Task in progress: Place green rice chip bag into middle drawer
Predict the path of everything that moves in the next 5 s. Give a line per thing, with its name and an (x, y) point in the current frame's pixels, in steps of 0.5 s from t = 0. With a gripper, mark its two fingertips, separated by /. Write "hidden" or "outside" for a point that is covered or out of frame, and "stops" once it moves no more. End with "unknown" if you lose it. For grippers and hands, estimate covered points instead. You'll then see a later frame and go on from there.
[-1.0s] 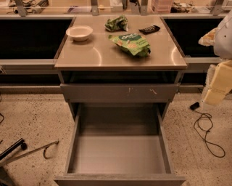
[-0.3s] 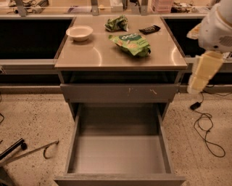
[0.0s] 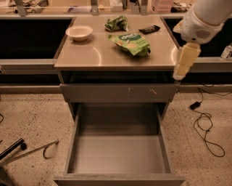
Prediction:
green rice chip bag: (131, 45) (131, 45) (131, 45) (131, 45) (130, 44) (129, 43) (129, 43) (133, 45) (143, 49) (145, 69) (144, 82)
robot gripper: (177, 78)/(174, 30) (162, 66)/(162, 24) (155, 61)/(156, 22) (139, 60)/(141, 26) (130, 60)/(133, 29) (127, 58)/(129, 34) (128, 53)/(130, 39) (132, 50)/(133, 41) (141, 49)/(142, 41) (143, 68)/(144, 61) (142, 81)/(144, 74)

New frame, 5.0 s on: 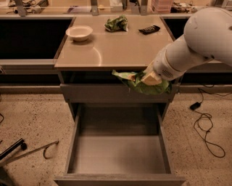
green rice chip bag: (144, 82) (142, 88) (137, 105) (136, 108) (135, 110) (124, 138) (119, 161) (118, 157) (113, 144) (113, 142) (113, 140)
robot gripper: (142, 81)/(144, 74) (141, 87)/(142, 80) (136, 105)/(138, 98) (135, 107)/(137, 100) (134, 110)/(136, 103) (124, 140)/(127, 134) (120, 167)/(123, 160) (119, 162)/(121, 155) (113, 148)/(115, 142) stops

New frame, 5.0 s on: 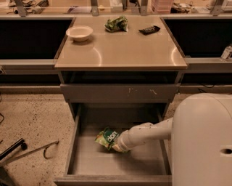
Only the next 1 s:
robot gripper: (113, 147)/(115, 141) (113, 149)/(115, 139) (112, 153)/(117, 134)

